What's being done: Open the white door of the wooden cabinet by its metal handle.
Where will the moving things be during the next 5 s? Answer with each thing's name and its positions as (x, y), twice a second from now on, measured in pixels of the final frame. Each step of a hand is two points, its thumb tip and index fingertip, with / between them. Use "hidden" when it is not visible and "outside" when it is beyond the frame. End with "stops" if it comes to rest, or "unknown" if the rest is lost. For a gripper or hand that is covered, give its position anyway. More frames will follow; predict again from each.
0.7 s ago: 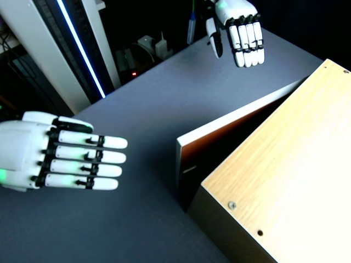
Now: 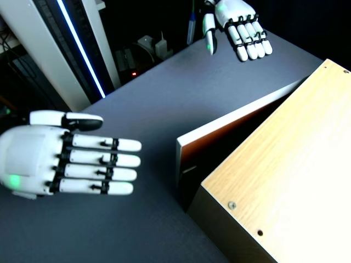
white cabinet door with brown inner face: (231, 141) (231, 141) (230, 139) (229, 135) (227, 130) (225, 124) (224, 117) (226, 107) (228, 98) (231, 90) (236, 85)
left robot hand: (102, 122)/(140, 146) (120, 133)/(160, 162) (132, 136)/(174, 165) (140, 133)/(183, 160) (143, 127)/(187, 150) (139, 115)/(184, 134) (136, 104)/(182, 117) (139, 91)/(184, 99) (142, 78)/(186, 80) (146, 66)/(189, 63) (154, 56)/(197, 49)

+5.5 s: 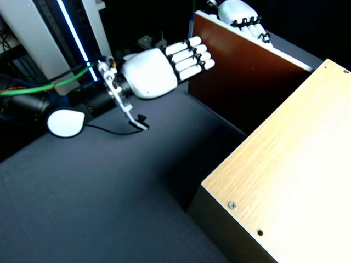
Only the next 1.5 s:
left robot hand: (159, 52)/(200, 41) (160, 46)/(204, 34) (148, 60)/(194, 56) (132, 80)/(177, 86)
right robot hand: (214, 53)/(248, 59) (214, 53)/(247, 60) (215, 51)/(250, 56) (217, 48)/(256, 51)

